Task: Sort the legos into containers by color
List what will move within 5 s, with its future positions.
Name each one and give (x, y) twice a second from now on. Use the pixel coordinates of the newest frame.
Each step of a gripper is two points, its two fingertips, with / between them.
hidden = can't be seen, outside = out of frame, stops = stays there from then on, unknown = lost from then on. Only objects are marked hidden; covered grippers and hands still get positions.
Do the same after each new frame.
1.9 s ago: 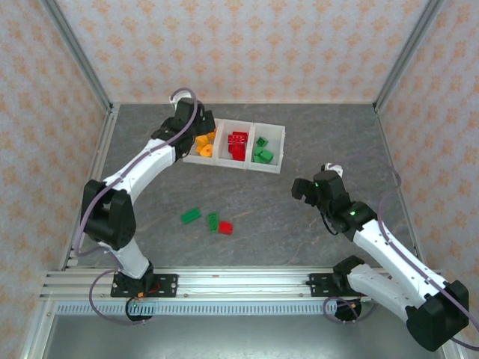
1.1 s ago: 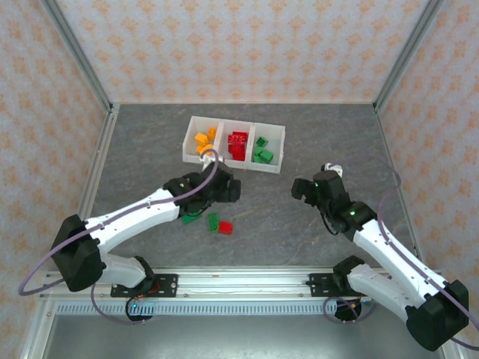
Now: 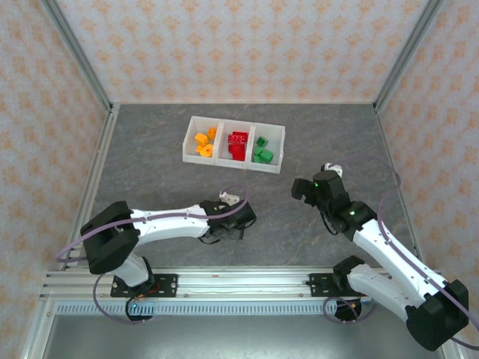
robot's left gripper: (218, 224)/(237, 228) (218, 224)/(236, 227) (224, 221)/(239, 225) (231, 220)/(241, 223) (226, 186)/(237, 187) (219, 128)/(229, 128) (222, 124)/(232, 124) (217, 123)/(237, 123) (204, 124)/(231, 123) (199, 184)/(224, 180) (197, 211)/(219, 208)

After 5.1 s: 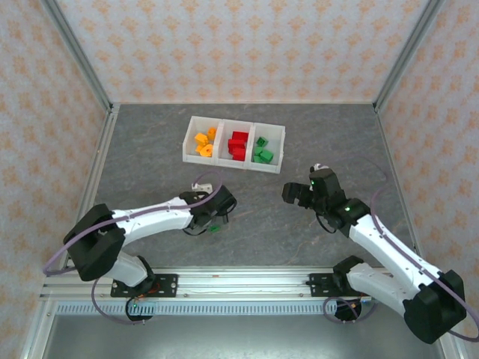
green lego brick: (212, 222) hidden hidden hidden hidden (274, 150) stops
robot's left gripper: (197, 217)/(219, 214) (200, 224)/(216, 222) (210, 219)/(219, 219) (244, 166)/(252, 166) (259, 138)/(266, 138) (258, 132)/(273, 130) (240, 128)/(267, 128) (205, 165)/(229, 177) (183, 192)/(199, 214) (174, 201)/(188, 224) (179, 204)/(189, 223)
robot's right gripper: (288, 189)/(314, 193) (279, 196)/(304, 198) (275, 198)/(299, 198) (279, 192)/(301, 191) (282, 188)/(305, 187) (283, 188)/(306, 187) (284, 187)/(308, 186) (286, 186)/(310, 186) (288, 184)/(313, 185) stops

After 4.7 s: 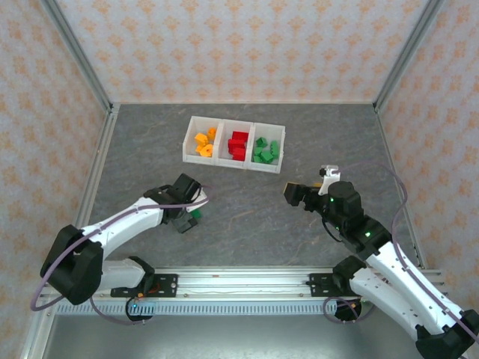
green lego brick: (192, 215) hidden hidden hidden hidden (205, 204) (205, 204) hidden hidden hidden hidden
robot's left gripper: (174, 200)/(187, 221) (180, 207)/(189, 225) (186, 211)/(192, 223) (193, 211)/(197, 220) (196, 208)/(199, 213) (203, 196)/(205, 199) (199, 181)/(214, 202) (191, 168)/(219, 167) (194, 209)/(214, 194) (197, 213)/(211, 201) (201, 208)/(205, 205)

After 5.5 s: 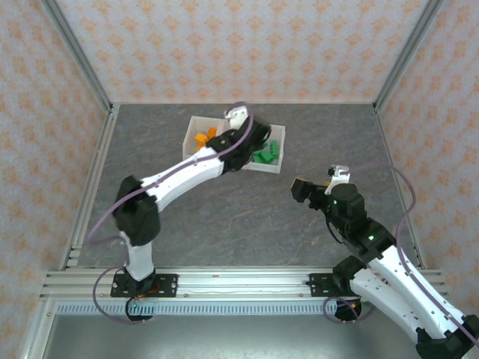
robot's left gripper: (242, 134)/(248, 133) (251, 135)/(257, 135) (255, 135)/(269, 134) (241, 135)/(267, 135) (182, 153)/(211, 155) (145, 164)/(175, 161) (131, 166)/(158, 158) (126, 165)/(154, 158) (134, 167)/(161, 161) stops
robot's right gripper: (298, 180)/(323, 183) (302, 178)/(328, 182) (303, 178)/(329, 182) (304, 177)/(330, 182) (324, 171)/(351, 180) (342, 171)/(369, 184) (338, 169)/(363, 180) (331, 162)/(355, 171) stops

